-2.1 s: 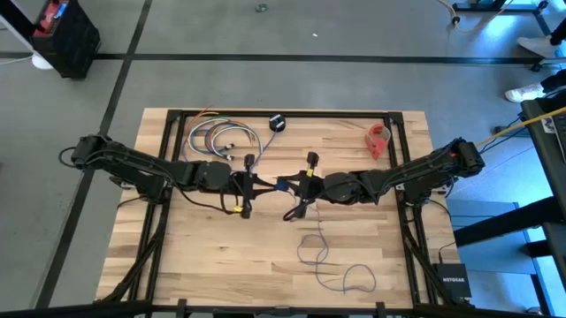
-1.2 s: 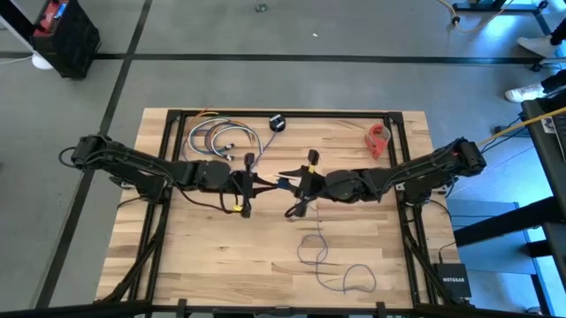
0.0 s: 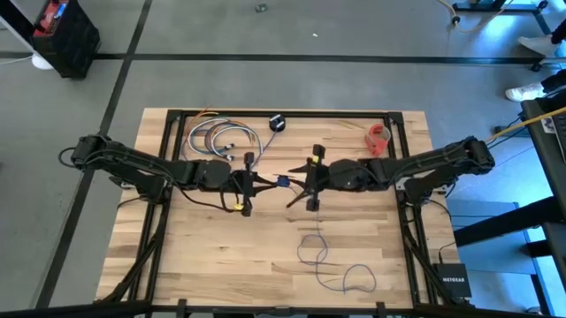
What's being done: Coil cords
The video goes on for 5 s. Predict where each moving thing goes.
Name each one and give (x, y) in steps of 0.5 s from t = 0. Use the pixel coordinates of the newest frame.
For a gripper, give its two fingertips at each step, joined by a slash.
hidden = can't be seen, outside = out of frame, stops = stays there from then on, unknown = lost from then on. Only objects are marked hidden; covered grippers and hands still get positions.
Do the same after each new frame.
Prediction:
blue cord winder: (283, 181) (286, 170) (290, 160) (291, 156) (291, 156) (290, 160) (290, 169) (295, 174) (287, 163) (279, 159) (274, 153)
thin grey cord: (327, 256) (326, 253) (326, 250) (325, 249) (325, 249) (326, 249) (325, 247) (321, 243) stops
robot's left gripper: (276, 186)/(276, 186) (277, 184)/(277, 187) (281, 179)/(281, 189) (304, 179)/(305, 189) (305, 182)/(305, 188) (306, 181)/(306, 181) (295, 166)/(295, 166) (274, 155)/(274, 155) (272, 157)/(272, 158) (282, 163)/(283, 164) (286, 168)/(286, 168)
robot's right gripper: (287, 180)/(288, 173) (287, 175)/(288, 174) (300, 151)/(300, 151) (299, 151)/(299, 151) (299, 151)/(299, 151) (296, 153)/(296, 153) (298, 166)/(298, 166) (304, 170)/(304, 170) (295, 159)/(295, 159) (285, 152)/(285, 152) (280, 147)/(280, 147)

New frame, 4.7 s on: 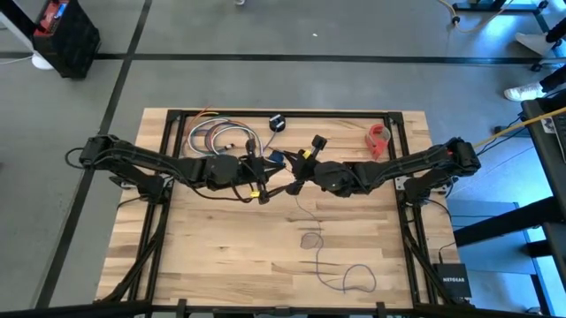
blue cord winder: (276, 157) (273, 151) (271, 144) (269, 142) (268, 151) (275, 172) (277, 167) (275, 159) (269, 154) (266, 149) (268, 145)
robot's left gripper: (286, 167)/(286, 168) (286, 168)/(286, 168) (283, 168)/(285, 177) (282, 170)/(283, 179) (283, 172)/(284, 173) (274, 161)/(274, 162) (262, 154)/(262, 154) (267, 161)/(267, 162) (280, 166)/(280, 167) (283, 174)/(283, 176) (274, 173)/(276, 183)
robot's right gripper: (284, 151)/(284, 151) (279, 144)/(279, 144) (280, 140)/(280, 140) (279, 139)/(279, 138) (277, 142)/(278, 142) (285, 167)/(285, 167) (290, 169)/(290, 169) (282, 153)/(282, 152) (277, 151)/(277, 150) (276, 144)/(276, 144) (278, 141)/(278, 141)

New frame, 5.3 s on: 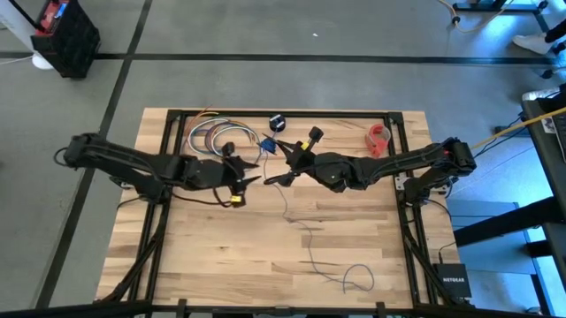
blue cord winder: (268, 145) (268, 145) (267, 146) (263, 148) (264, 148) (263, 151) (264, 152) (270, 158) (283, 170) (288, 175) (284, 167)
robot's left gripper: (259, 167)/(261, 176) (269, 181)/(269, 191) (272, 182)/(272, 185) (283, 184)/(283, 184) (284, 180)/(284, 180) (287, 170)/(287, 170) (285, 168)/(285, 168) (281, 171)/(281, 171) (277, 167)/(277, 167) (270, 158)/(270, 158) (270, 162)/(270, 162)
robot's right gripper: (278, 141)/(278, 141) (278, 141)/(278, 141) (277, 142)/(277, 142) (272, 143)/(272, 142) (271, 145)/(271, 145) (268, 150)/(268, 150) (268, 151)/(268, 150) (274, 151)/(274, 151) (290, 165)/(290, 165) (297, 173)/(297, 172) (291, 159)/(291, 159)

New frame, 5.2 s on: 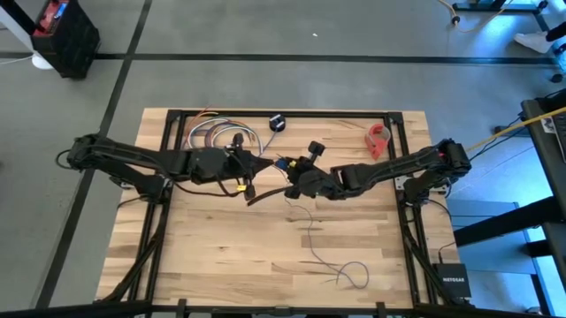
blue cord winder: (282, 164) (283, 163) (280, 162) (275, 161) (276, 157) (277, 152) stops
robot's left gripper: (273, 163)/(273, 163) (285, 168)/(285, 169) (287, 174)/(287, 174) (288, 177)/(289, 185) (286, 185)/(287, 194) (277, 180)/(277, 191) (272, 172)/(273, 181) (283, 181)/(283, 190) (290, 183)/(290, 192) (289, 183)/(289, 187) (290, 184)/(290, 185)
robot's right gripper: (287, 158)/(287, 157) (285, 156)/(285, 155) (281, 152)/(281, 152) (277, 151)/(277, 151) (277, 147)/(277, 147) (277, 143)/(277, 143) stops

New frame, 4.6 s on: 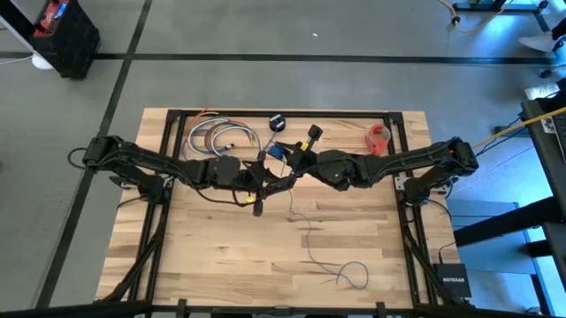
blue cord winder: (275, 152) (275, 152) (278, 163) (286, 179) (284, 170) (278, 163) (273, 158) (276, 158) (278, 162) (276, 164) (275, 166)
thin grey cord: (317, 238) (317, 238) (319, 241) (314, 236) (302, 229) (299, 231) (300, 232) (304, 229) stops
robot's left gripper: (290, 184)/(289, 187) (290, 185)/(290, 185) (290, 181)/(290, 181) (278, 170)/(278, 170) (266, 162)/(266, 162) (277, 167)/(277, 167) (280, 180)/(280, 180) (272, 179)/(272, 185) (262, 162)/(263, 170) (262, 162)/(262, 170) (269, 169)/(269, 173)
robot's right gripper: (276, 142)/(276, 142) (276, 142)/(276, 142) (275, 151)/(275, 151) (285, 173)/(285, 173) (289, 165)/(289, 165) (282, 155)/(282, 155) (276, 152)/(276, 151) (279, 150)/(279, 149) (278, 158)/(278, 158) (274, 159)/(274, 159) (271, 160)/(272, 160)

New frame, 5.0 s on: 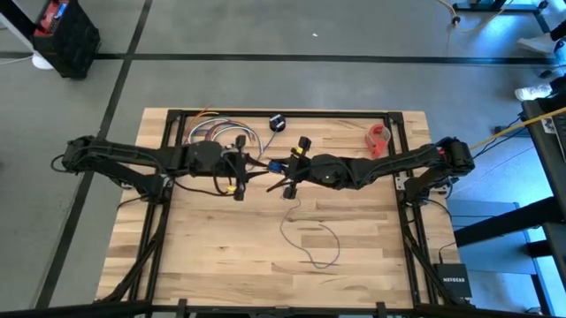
robot's left gripper: (269, 169)/(269, 173) (269, 172)/(269, 172) (269, 172)/(269, 172) (269, 171)/(269, 172) (268, 172)/(268, 173) (268, 177)/(268, 178) (268, 177)/(268, 177) (268, 177)/(268, 177) (266, 171)/(265, 179) (259, 174)/(259, 183) (280, 184)/(281, 192)
robot's right gripper: (271, 160)/(272, 160) (273, 158)/(274, 156) (284, 164)/(286, 157) (283, 166)/(285, 159) (288, 168)/(290, 161) (281, 175)/(282, 168) (280, 173)/(281, 166) (281, 170)/(281, 169) (281, 168)/(281, 168) (283, 163)/(283, 163) (283, 163)/(283, 163)

